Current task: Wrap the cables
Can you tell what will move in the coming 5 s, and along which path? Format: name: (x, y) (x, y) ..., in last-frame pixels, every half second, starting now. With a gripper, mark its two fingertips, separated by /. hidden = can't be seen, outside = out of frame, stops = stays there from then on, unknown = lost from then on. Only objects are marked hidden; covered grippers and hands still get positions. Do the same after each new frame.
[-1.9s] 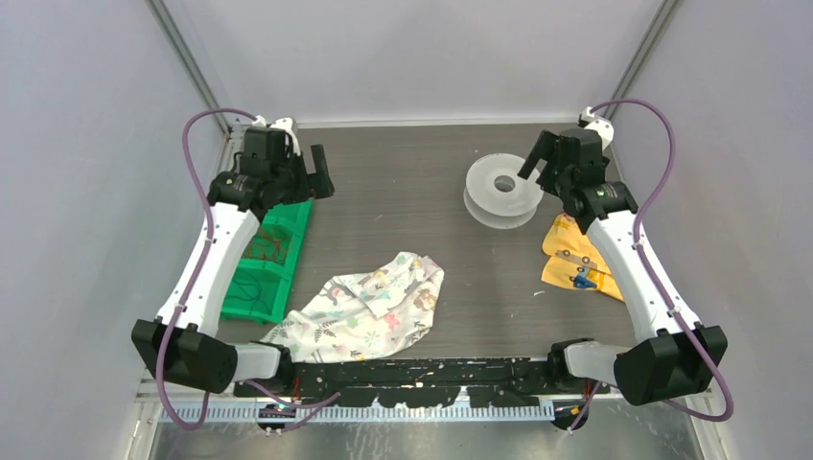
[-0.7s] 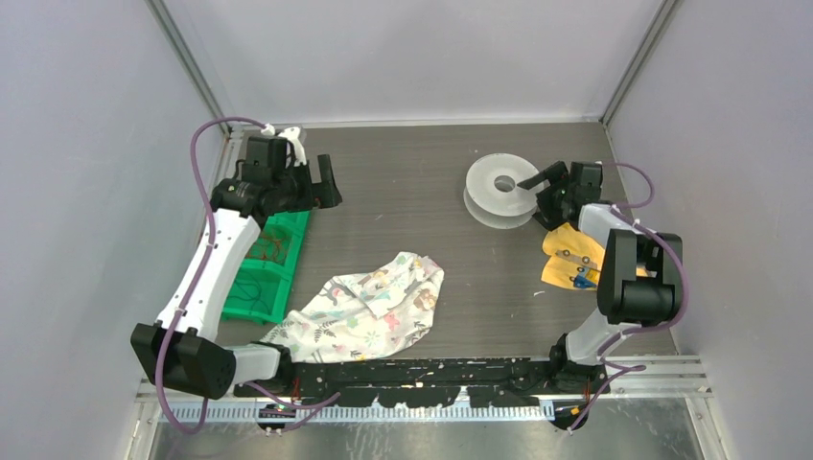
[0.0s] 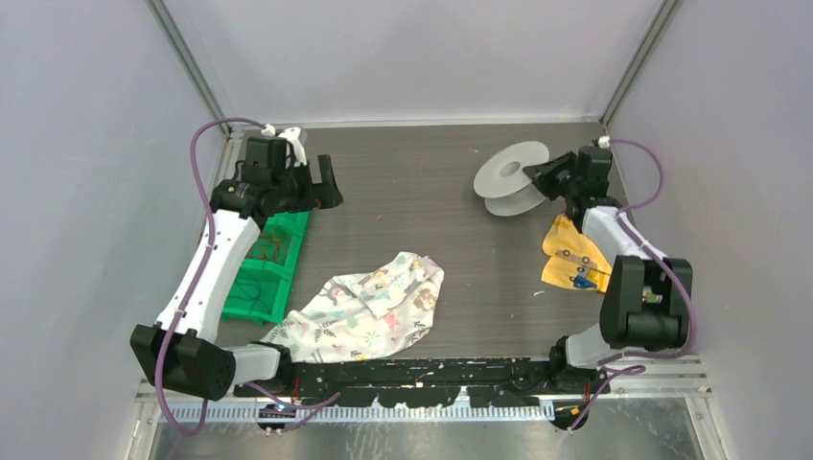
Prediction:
white plastic spool: (514, 179) (484, 189) (488, 195) (494, 201) (488, 205) stops
thin red cable: (264, 247) (264, 247) (264, 247) (264, 247) (264, 247) (264, 247) (264, 247) (276, 194) (347, 196) (356, 193) (357, 198)
thin dark red cable: (263, 248) (263, 248) (263, 248) (263, 248) (263, 248) (263, 248) (263, 248) (270, 191) (336, 187) (347, 187) (347, 191)
robot's left gripper: (304, 203)/(341, 198) (300, 204)/(338, 199) (294, 207)/(333, 201) (296, 208)/(335, 202) (298, 208)/(336, 202) (266, 231)/(302, 220) (268, 248)/(285, 238) (250, 171)/(251, 170) (336, 145)/(337, 145) (346, 150)/(346, 150) (345, 148)/(345, 149)
robot's right gripper: (524, 172)/(524, 172) (473, 186)/(474, 186) (467, 192)/(477, 190) (467, 182)/(490, 180) (470, 180)/(497, 178) (480, 161)/(513, 162) (481, 161)/(514, 163) (485, 160)/(519, 162) (449, 147)/(486, 146) (395, 186)/(424, 178) (379, 189)/(408, 178)

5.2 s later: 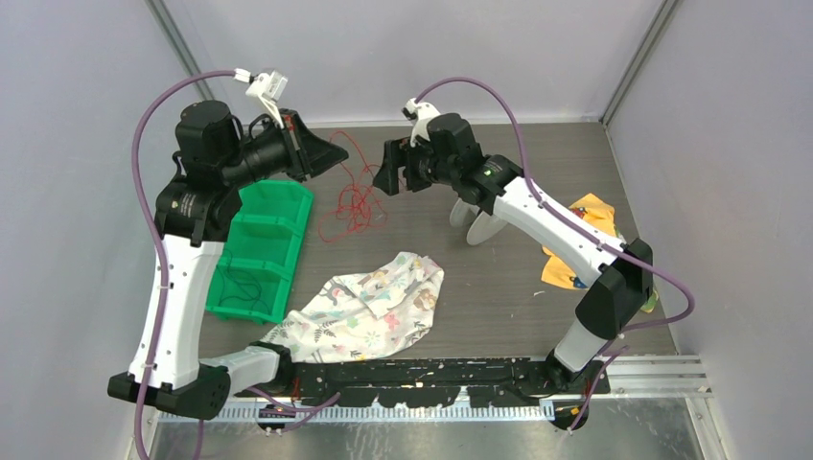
thin red cable: (358, 201) (359, 196) (415, 171) (497, 151) (504, 156) (483, 152) (490, 156) (491, 159) (490, 162) (490, 165) (488, 168)
thin dark red cable: (348, 193) (348, 192) (291, 181) (216, 206) (240, 209) (233, 222) (247, 232) (256, 233) (266, 242) (259, 243) (261, 248)
robot's left gripper: (346, 151)/(346, 151) (336, 154)/(337, 154) (209, 149)/(211, 149) (187, 162)/(189, 161) (208, 166)/(209, 165) (211, 184)/(212, 184) (231, 203)/(232, 202) (236, 201)/(237, 200) (261, 231)/(262, 230) (234, 242)/(243, 236) (195, 201)/(224, 179)
robot's right gripper: (375, 182)/(402, 174) (383, 172)/(383, 172) (460, 152)/(460, 152) (519, 135)/(520, 135) (501, 96)/(501, 97) (486, 81)/(486, 81) (491, 86)/(491, 86) (489, 94)/(489, 94) (495, 97)/(496, 97) (494, 102)/(495, 102) (494, 105)/(494, 105)

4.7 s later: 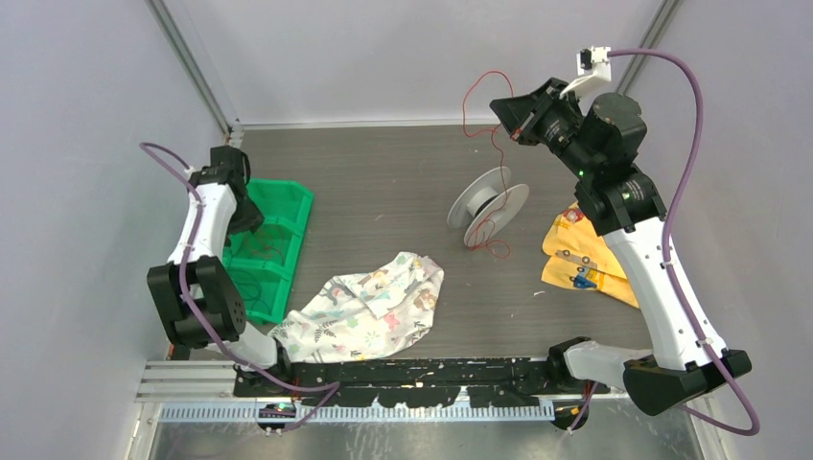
thin red cable: (490, 165) (487, 170) (482, 180) (479, 190) (470, 201) (458, 212) (453, 217) (457, 219) (474, 215) (458, 226) (451, 230)
robot's left gripper: (228, 244)/(249, 232) (210, 181)/(239, 162) (366, 174)/(392, 173) (439, 153)/(461, 162) (456, 150)/(456, 151) (430, 152)/(431, 153) (425, 158)/(426, 158) (417, 160)/(418, 161) (425, 178)/(426, 178) stops
robot's right gripper: (494, 103)/(495, 103) (492, 106)/(492, 106) (483, 119)/(483, 119) (476, 130)/(476, 130) (472, 134)/(487, 138) (485, 166)/(520, 167) (426, 197)/(453, 191) (455, 193)/(456, 193) (480, 184)/(489, 183) (450, 196)/(471, 192) (434, 183)/(454, 180)

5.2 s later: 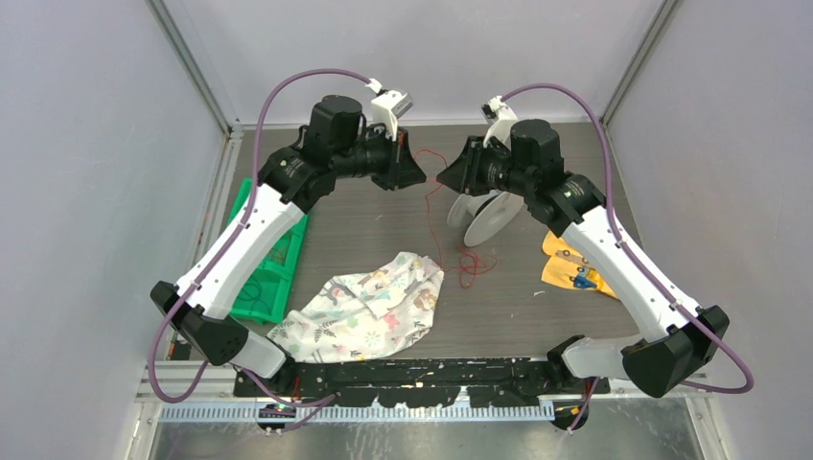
white plastic spool: (489, 206) (489, 206) (489, 206) (489, 206) (489, 206) (489, 206) (489, 206) (491, 204) (495, 201) (501, 197) (510, 191)
thin red cable: (451, 230) (455, 231) (455, 231) (458, 229) (463, 228) (471, 230) (475, 232) (476, 234) (479, 233) (485, 226) (499, 216)
robot's left gripper: (425, 176)/(425, 176) (424, 176)/(425, 177) (423, 176)/(424, 176) (424, 177)/(424, 177) (419, 175)/(425, 179) (417, 176)/(439, 187) (413, 182)/(437, 191) (422, 196)/(445, 204) (428, 197)/(450, 204) (432, 202)/(453, 211) (455, 182)/(478, 195)
robot's right gripper: (439, 177)/(444, 177) (445, 176)/(449, 176) (442, 177)/(451, 177) (446, 177)/(446, 177) (458, 178)/(458, 178) (473, 185)/(473, 185) (486, 187)/(486, 187) (490, 190)/(490, 190) (487, 195)/(488, 195) (496, 178)/(496, 178) (527, 169)/(527, 169)

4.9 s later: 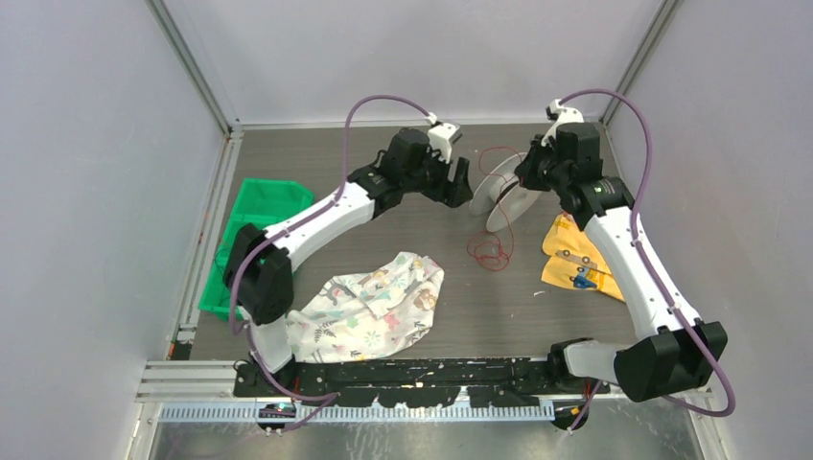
white plastic spool: (508, 192) (523, 184) (517, 183) (466, 181) (453, 207) (453, 218) stops
thin red cable: (494, 217) (537, 203) (554, 207) (521, 217) (505, 218) (504, 217) (502, 217) (501, 220) stops
robot's left gripper: (450, 184)/(473, 196) (481, 182)/(500, 193) (486, 190)/(487, 191) (425, 177)/(426, 177) (420, 213)/(421, 213) (420, 216)/(423, 221) (421, 210)/(426, 217) (423, 208)/(429, 215) (425, 200)/(432, 207) stops
robot's right gripper: (520, 170)/(520, 170) (582, 158)/(582, 158) (580, 167)/(580, 167) (517, 175)/(517, 175) (497, 175)/(497, 175) (495, 177)/(495, 177) (491, 181)/(492, 181) (484, 184)/(484, 184) (480, 185)/(480, 185) (476, 190)/(476, 190) (471, 191)/(471, 191)

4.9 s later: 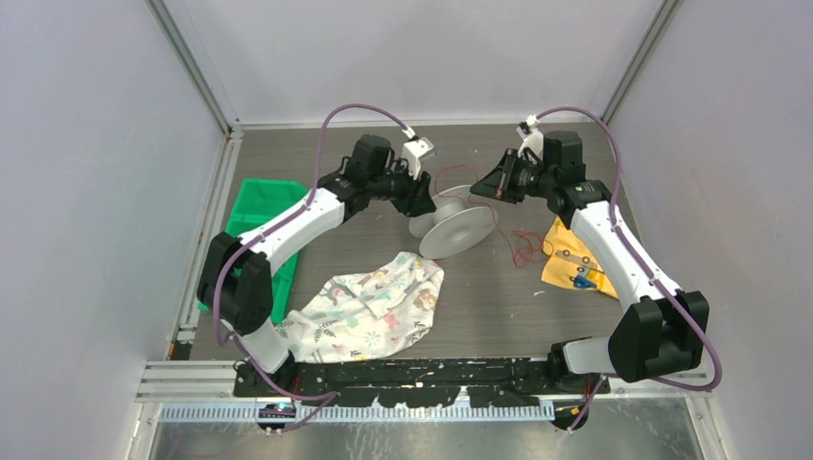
white plastic spool: (453, 222) (451, 222) (451, 222) (451, 222) (451, 222) (451, 222) (451, 222) (451, 222) (457, 229) (449, 214) (423, 197)
thin red cable: (498, 222) (498, 222) (498, 222) (498, 222) (498, 222) (498, 222) (498, 222) (498, 222) (503, 227) (502, 220) (480, 207)
robot's left gripper: (428, 200)/(436, 208) (425, 200)/(433, 209) (426, 192)/(442, 205) (437, 189)/(453, 201) (444, 196)/(457, 206) (448, 192)/(459, 201) (451, 195)/(458, 200) (451, 194)/(458, 200) (450, 199)/(451, 200) (439, 183)/(440, 184) (408, 170)/(409, 171)
robot's right gripper: (472, 190)/(472, 190) (471, 190)/(471, 190) (470, 190)/(470, 190) (469, 190)/(469, 190) (468, 190)/(468, 190) (467, 190)/(467, 190) (467, 191)/(467, 191) (468, 192)/(468, 192) (464, 189)/(475, 193) (477, 174)/(506, 179) (480, 188)/(506, 189)

